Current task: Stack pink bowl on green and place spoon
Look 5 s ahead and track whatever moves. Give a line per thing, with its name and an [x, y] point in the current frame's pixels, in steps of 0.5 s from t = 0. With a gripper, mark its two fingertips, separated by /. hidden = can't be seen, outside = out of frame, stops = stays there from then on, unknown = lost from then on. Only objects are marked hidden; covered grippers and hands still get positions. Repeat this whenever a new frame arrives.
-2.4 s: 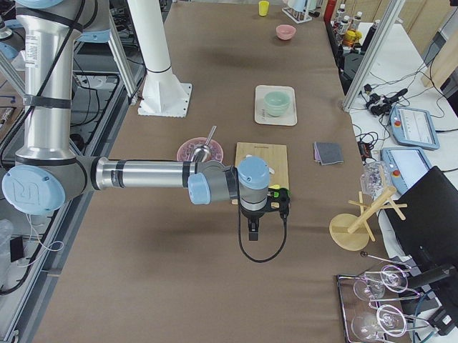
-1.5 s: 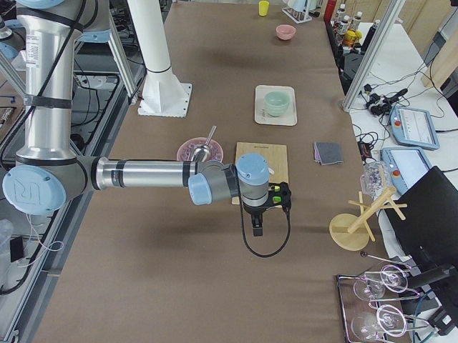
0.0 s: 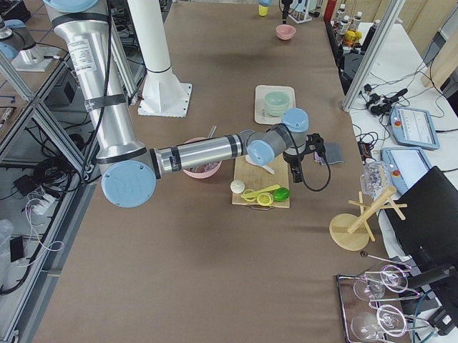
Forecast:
small pink bowl: [286, 32] [285, 32] [284, 32] [283, 32] [289, 33] [293, 39] [289, 59] [284, 80] [282, 90] [280, 94] [279, 95]
robot's left gripper: [284, 17]/[282, 24] [283, 20]/[281, 27] [281, 23]/[280, 27] [281, 26]/[280, 27] [288, 25]/[288, 25] [288, 32]/[288, 32] [279, 59]/[279, 60] [277, 77]/[277, 77] [273, 83]/[273, 83] [272, 87]/[272, 87] [271, 89]/[271, 90]

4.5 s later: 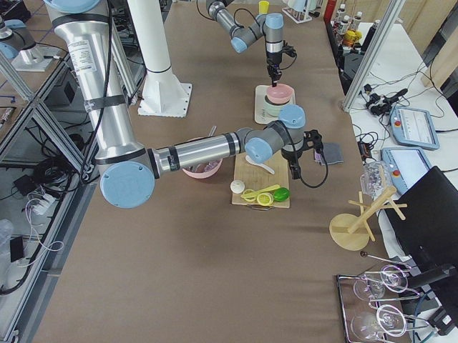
robot's left gripper: [272, 87]/[272, 87] [271, 89]/[271, 90] [270, 90]/[271, 90] [270, 90]/[271, 90] [270, 84]/[274, 89] [275, 54]/[278, 60] [281, 13]/[280, 20] outside/[277, 2] stops
robot's right gripper: [289, 159]/[295, 177] [289, 159]/[295, 178] [289, 159]/[295, 178] [289, 160]/[294, 178] [289, 160]/[294, 178] [286, 163]/[291, 182] [281, 162]/[283, 181] [272, 156]/[268, 173] [266, 159]/[261, 172] [263, 163]/[260, 170] [262, 165]/[260, 169]

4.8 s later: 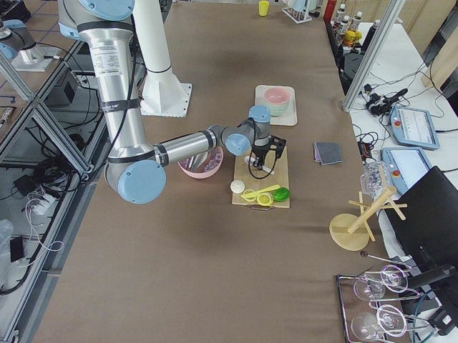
white spoon: [258, 165] [264, 151] [271, 137] [276, 123] [278, 113] [280, 103] [281, 94] [283, 96] stops
robot's left gripper: outside/[275, 2] outside/[275, 2] outside/[274, 2] outside/[274, 2] outside/[271, 3] outside/[269, 4] outside/[269, 4] outside/[269, 4] outside/[268, 4] outside/[265, 3] outside
robot's right gripper: [262, 165]/[260, 169] [262, 165]/[261, 168] [269, 152]/[268, 153] [277, 122]/[276, 123] [283, 101]/[283, 102] [285, 93]/[284, 94] [282, 94]/[282, 95] [283, 94]/[282, 96] [287, 92]/[282, 99] [299, 104]/[295, 115] [311, 122]/[309, 136]

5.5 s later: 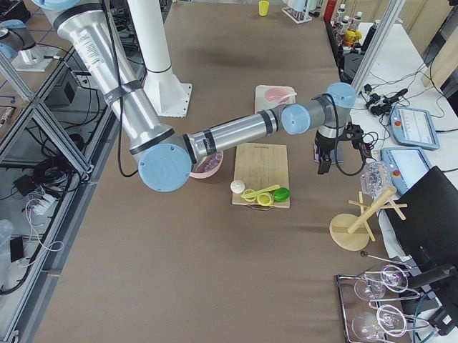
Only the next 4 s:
robot's right gripper: [318, 154]/[320, 173] [288, 211]/[291, 235] [248, 227]/[247, 251] [242, 222]/[240, 247] stops

